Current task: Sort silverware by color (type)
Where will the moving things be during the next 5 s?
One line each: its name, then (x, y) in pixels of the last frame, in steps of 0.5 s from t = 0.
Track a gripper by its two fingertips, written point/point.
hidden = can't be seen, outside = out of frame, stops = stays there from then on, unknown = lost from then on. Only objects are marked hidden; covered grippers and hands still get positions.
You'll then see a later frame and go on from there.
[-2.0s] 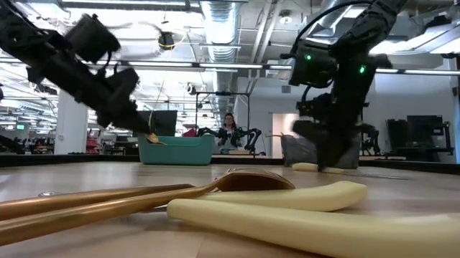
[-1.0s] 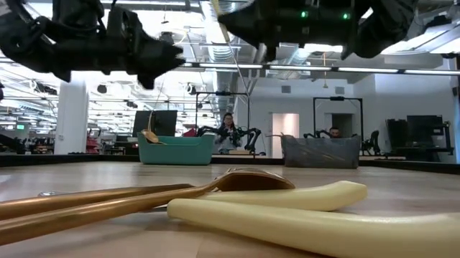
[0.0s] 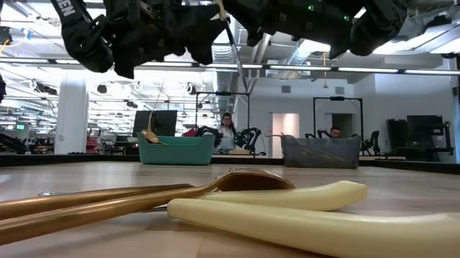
cream-handled knife: (229, 36) (226, 33) (191, 133) (138, 94) (118, 59) (138, 28) (145, 11) (149, 6) (147, 15) (146, 30) (149, 44)
robot's left gripper: (229, 19)/(219, 10) (231, 29)/(230, 28) (189, 140)/(189, 140) (137, 102)/(137, 102) (106, 84)/(106, 84) (147, 41)/(147, 41) (154, 16)/(154, 16) (156, 10)/(156, 10) (158, 13)/(158, 14) (157, 23)/(151, 37) (135, 55)/(136, 52)
robot's right gripper: outside outside/(212, 5) (236, 55)/(243, 68) (227, 64)/(235, 73) (211, 36)/(214, 51) (177, 27)/(180, 50) (166, 25)/(166, 49) (162, 2)/(159, 28) (152, 21)/(152, 24) (157, 39)/(157, 40) (161, 34)/(161, 34)

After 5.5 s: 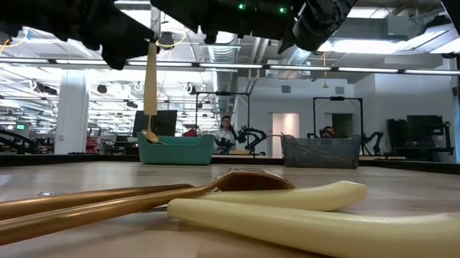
cream-handled knife: (152, 57) (98, 50) (43, 42) hidden hidden hidden hidden hidden hidden hidden hidden
gold fork: hidden hidden hidden hidden hidden hidden hidden hidden hidden (444, 158) (352, 120)
robot's left gripper: (159, 48)/(154, 35) (150, 56)/(150, 55) (55, 44)/(55, 43) outside outside (39, 48)/(24, 27) (104, 84)/(88, 75) (142, 86)/(129, 81) (161, 69)/(151, 64) (166, 67)/(159, 64) (176, 52)/(168, 47)
robot's right gripper: (154, 1)/(154, 2) outside/(160, 2) (184, 18)/(190, 29) (181, 29)/(188, 40) (194, 45)/(200, 54) (271, 90)/(275, 98) (448, 98)/(455, 105) outside outside outside (345, 119)/(346, 118)

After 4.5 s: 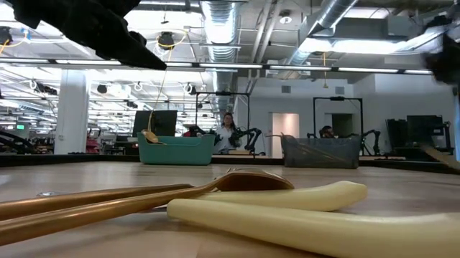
cream-handled knife: hidden (438, 188) (438, 188) (438, 188) (438, 188) (438, 188) (438, 188) (403, 159) (318, 92) (233, 25) (215, 20)
gold fork: (444, 158) (352, 120) (308, 110) (312, 126) (316, 142) (318, 152) stops
robot's left gripper: (166, 67)/(159, 64) (176, 52)/(168, 47) (172, 77)/(167, 74) (171, 83)/(169, 83) (154, 111)/(157, 111) (165, 97)/(167, 93) (169, 86)/(168, 76) (178, 69)/(177, 61) (173, 82)/(174, 78) (201, 48)/(198, 39) (220, 27)/(206, 12)
robot's right gripper: outside (345, 119)/(346, 118) (305, 111)/(306, 109) (309, 135)/(309, 133) (310, 138)/(314, 134) (365, 99)/(368, 103) outside outside (301, 65)/(304, 67) (225, 11)/(228, 15) (187, 16)/(189, 20)

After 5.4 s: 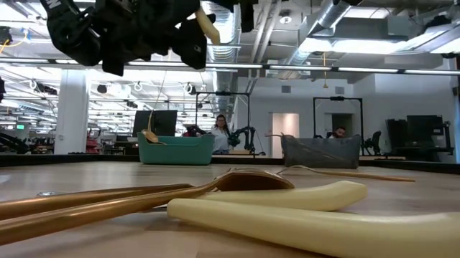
cream-handled knife: (201, 16) (150, 53) (87, 61) (31, 42) (18, 46) hidden hidden hidden hidden hidden hidden
gold fork: (345, 174) (345, 174) (345, 174) (345, 174) (345, 174) (345, 174) (345, 174) (345, 174) (346, 174) (347, 174) (329, 147)
robot's left gripper: (213, 16)/(200, 5) (195, 58)/(191, 52) (52, 97)/(52, 91) outside outside outside outside (114, 78)/(110, 68) (132, 93)/(132, 89) (140, 93)/(142, 90) (140, 92)/(143, 90)
robot's right gripper: outside (184, 7)/(191, 19) (206, 42)/(222, 51) (208, 50)/(224, 57) (205, 55)/(220, 62) (205, 57)/(219, 63) (204, 68)/(212, 76) (292, 137)/(297, 136) (315, 164)/(319, 160) (324, 176)/(326, 173) (309, 162)/(309, 162)

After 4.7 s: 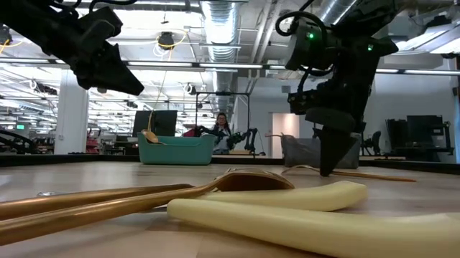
gold fork: (347, 174) (317, 128) (307, 110) (315, 137) (313, 148) (313, 148) (313, 148) hidden hidden (313, 148) (313, 148)
gold fork: (126, 194) (126, 194) (126, 194) (126, 194) (126, 194) (126, 194) (126, 194) (126, 194) (126, 194) (110, 171) (86, 134)
gold spoon: (144, 203) (144, 203) (144, 203) (144, 203) (144, 203) (144, 203) (144, 203) (144, 203) (144, 203) (143, 209) (142, 214)
robot's left gripper: (140, 92)/(143, 90) (140, 92)/(143, 90) (135, 98)/(137, 98) (132, 98)/(135, 98) (131, 101)/(133, 101) (131, 103)/(133, 102) (130, 104)/(133, 102) (136, 89)/(136, 84) stops
robot's right gripper: (325, 179)/(326, 178) (301, 137)/(301, 136) (295, 106)/(295, 106) (305, 139)/(305, 137) (301, 129)/(304, 124) (264, 99)/(268, 104) (242, 103)/(246, 108) (249, 132)/(254, 139) (228, 168)/(242, 186) (207, 159)/(207, 160) (165, 110)/(165, 110)

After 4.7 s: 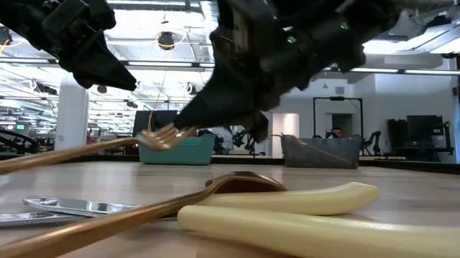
gold fork: (93, 148) (80, 125) (92, 94) (123, 105) (136, 107) (130, 94) (131, 72) (135, 57) (143, 57) (155, 67) (212, 80)
robot's left gripper: (135, 87)/(135, 83) (132, 88)/(130, 84) (130, 89)/(126, 84) (131, 87)/(130, 87) (136, 86)/(134, 82) (147, 113)/(145, 112) (151, 78)/(151, 77) (161, 60)/(161, 60) (172, 54)/(172, 54) (175, 52)/(175, 52) (170, 73)/(171, 72)
robot's right gripper: (185, 137)/(186, 138) (161, 96)/(162, 97) (153, 49)/(153, 49) (161, 49)/(162, 49) (171, 54)/(171, 54) (167, 49)/(167, 48) (203, 58)/(211, 58) (186, 20)/(201, 36) (166, 22)/(177, 36) (163, 28)/(168, 37) (213, 52)/(213, 52)

